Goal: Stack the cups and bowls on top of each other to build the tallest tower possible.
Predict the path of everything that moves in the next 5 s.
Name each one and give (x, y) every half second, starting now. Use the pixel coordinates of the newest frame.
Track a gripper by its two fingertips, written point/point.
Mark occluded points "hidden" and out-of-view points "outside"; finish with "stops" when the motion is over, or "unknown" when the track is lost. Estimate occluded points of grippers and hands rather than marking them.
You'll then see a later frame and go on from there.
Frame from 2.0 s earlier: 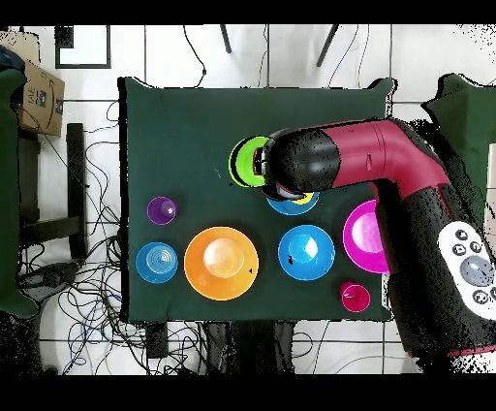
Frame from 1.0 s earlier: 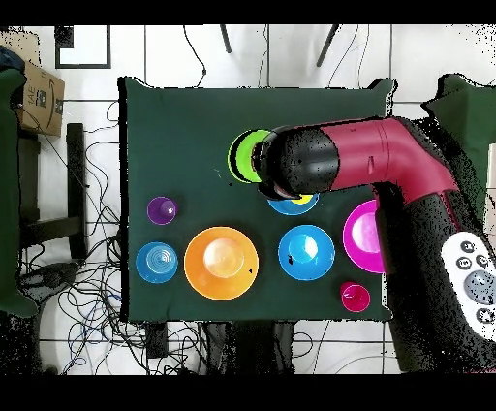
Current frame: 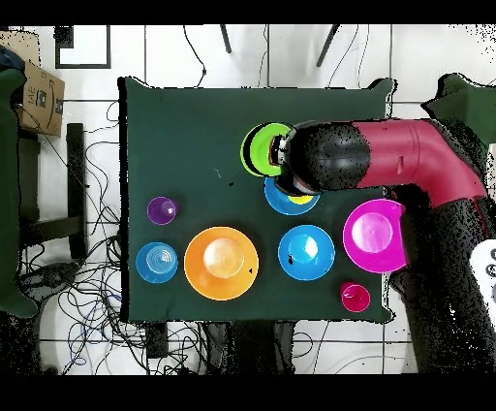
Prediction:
green bowl: (268, 150) (289, 129) (305, 99) (308, 88) (306, 85) (314, 74) (313, 81) (302, 98) (297, 104) (299, 102) (302, 96)
gripper: (296, 150)/(296, 150) (316, 131)/(316, 131) (329, 104)/(329, 104) (330, 93)/(330, 93) (327, 91)/(327, 91) (339, 79)/(339, 79) (343, 84)/(343, 84) (329, 103)/(329, 103) (324, 109)/(324, 109) (326, 105)/(326, 105) (330, 100)/(330, 100)

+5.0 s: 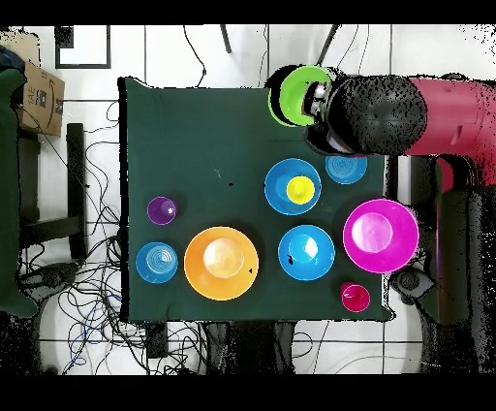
green bowl: (302, 95) (304, 97) (299, 95) (292, 96) (289, 99) (292, 100) (294, 103) (294, 105) (294, 105) (285, 104) (282, 108)
gripper: (330, 99)/(330, 99) (331, 101)/(331, 101) (324, 98)/(324, 98) (317, 99)/(317, 99) (314, 100)/(314, 100) (317, 102)/(317, 102) (317, 104)/(317, 104) (319, 107)/(319, 107) (318, 106)/(318, 106) (309, 106)/(309, 106) (307, 111)/(307, 111)

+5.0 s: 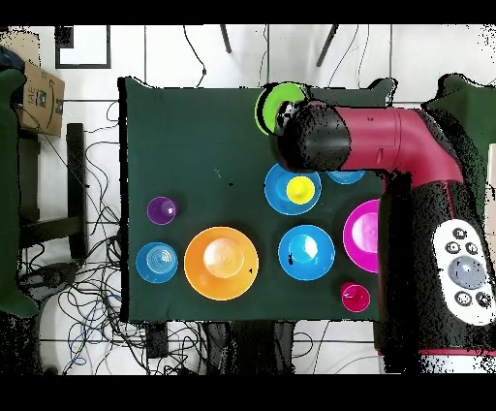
green bowl: (282, 109) (284, 117) (283, 121) (283, 123) (285, 122) (285, 122) (286, 123) (290, 123) (294, 122) (294, 116) (291, 118)
gripper: (307, 111)/(307, 111) (308, 119)/(308, 119) (308, 124)/(308, 124) (308, 124)/(308, 124) (310, 124)/(310, 124) (309, 124)/(309, 124) (311, 125)/(311, 125) (315, 125)/(315, 125) (318, 125)/(318, 125) (319, 116)/(319, 116) (314, 119)/(314, 119)

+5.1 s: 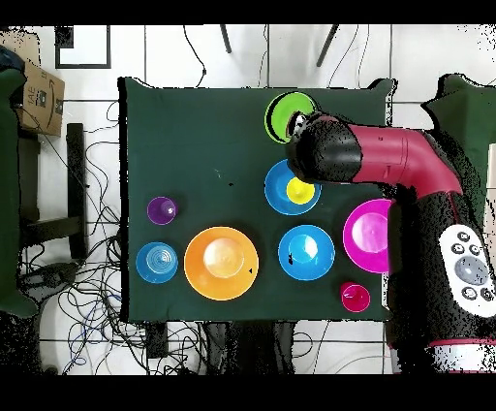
green bowl: (291, 118) (290, 119) (291, 118) (293, 123) (293, 133) (291, 139) stops
gripper: (313, 120)/(313, 120) (312, 121)/(312, 121) (313, 120)/(313, 120) (317, 126)/(317, 126) (317, 137)/(317, 137) (314, 143)/(314, 143) (313, 142)/(313, 142) (314, 138)/(314, 138) (309, 142)/(309, 142) (310, 142)/(310, 142) (314, 140)/(314, 140)

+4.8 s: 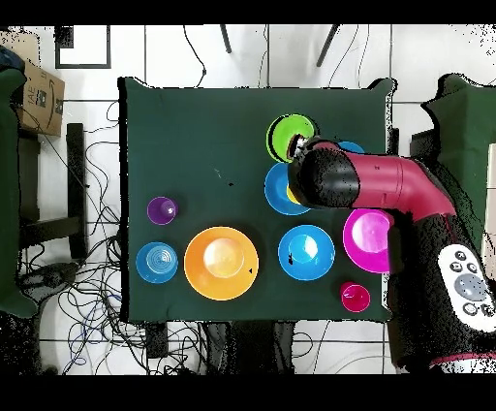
green bowl: (291, 138) (293, 139) (294, 140) (292, 146) (293, 148) (292, 150) (294, 151) (294, 153) (292, 160) (288, 165) (286, 171)
gripper: (312, 141)/(312, 141) (315, 141)/(315, 141) (316, 143)/(316, 143) (314, 149)/(314, 149) (314, 151)/(314, 151) (314, 153)/(314, 153) (315, 154)/(315, 154) (315, 155)/(315, 155) (311, 162)/(311, 162) (306, 170)/(306, 170) (305, 173)/(305, 173)

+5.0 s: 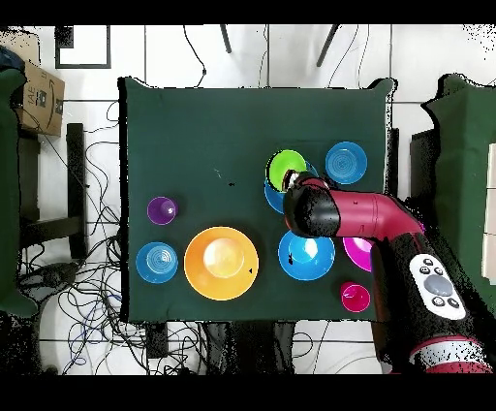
green bowl: (286, 171) (291, 169) (298, 169) (307, 172) (300, 183) (295, 190) (291, 191) (286, 195) (287, 197) (297, 192) (301, 186)
gripper: (305, 173)/(305, 173) (311, 172)/(311, 172) (324, 167)/(324, 167) (327, 176)/(327, 176) (318, 188)/(318, 188) (314, 193)/(314, 193) (311, 193)/(311, 193) (304, 198)/(304, 198) (303, 201)/(303, 201) (316, 195)/(316, 195) (319, 190)/(319, 190)

